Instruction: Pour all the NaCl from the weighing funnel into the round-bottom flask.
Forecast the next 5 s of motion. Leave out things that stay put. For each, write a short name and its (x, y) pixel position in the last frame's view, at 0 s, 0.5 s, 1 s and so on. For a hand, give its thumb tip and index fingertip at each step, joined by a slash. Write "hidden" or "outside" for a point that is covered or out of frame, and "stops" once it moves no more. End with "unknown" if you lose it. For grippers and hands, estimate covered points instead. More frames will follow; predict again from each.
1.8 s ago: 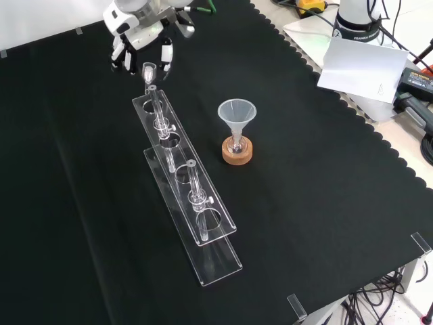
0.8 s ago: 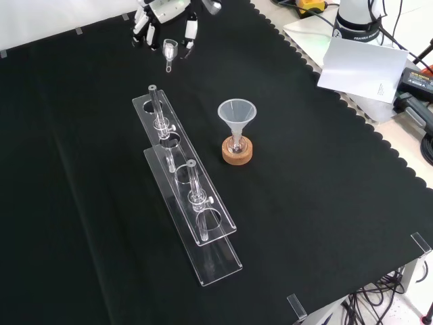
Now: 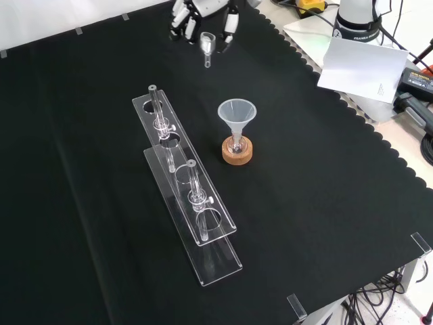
glass weighing funnel: (208, 47) (226, 57) (231, 67) (234, 74) (235, 75) (234, 75) (232, 75) (233, 77) (233, 77) (235, 76) (235, 70)
white five-fingered robot hand: (220, 51)/(196, 43) (238, 60)/(214, 55) (245, 69)/(220, 65) (247, 75)/(223, 73) (247, 77)/(224, 75) (246, 77)/(223, 75) (244, 77)/(221, 75) (244, 77)/(221, 76) (245, 77)/(222, 77) (247, 75)/(223, 75) (247, 70)/(223, 69)

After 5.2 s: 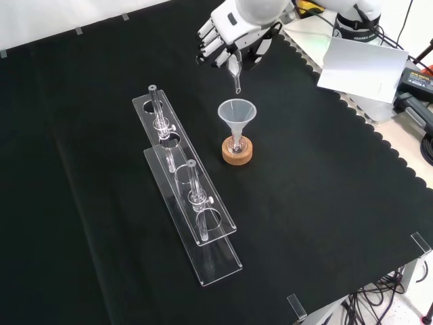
glass weighing funnel: (235, 68) (235, 72) (236, 76) (236, 81) (235, 80) (233, 81) (233, 82) (232, 83) (233, 83) (235, 84) (236, 85)
white five-fingered robot hand: (246, 67)/(222, 66) (247, 70)/(223, 70) (247, 74)/(224, 75) (248, 77)/(225, 79) (246, 75)/(224, 79) (244, 74)/(223, 80) (243, 74)/(222, 81) (242, 74)/(221, 83) (242, 73)/(223, 85) (242, 74)/(225, 86) (243, 74)/(227, 87)

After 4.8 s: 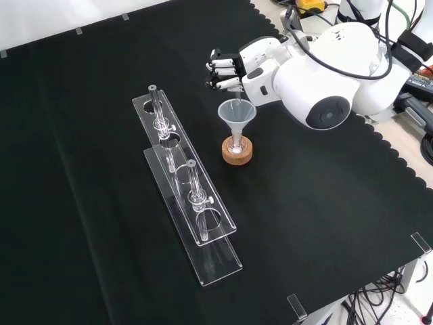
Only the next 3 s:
glass weighing funnel: (236, 85) (237, 86) (237, 86) (238, 84) (236, 79) (231, 71) (222, 63)
white five-fingered robot hand: (243, 74)/(226, 87) (243, 74)/(227, 89) (244, 74)/(228, 89) (245, 73)/(228, 86) (245, 72)/(225, 79) (243, 69)/(219, 70) (236, 65)/(211, 61)

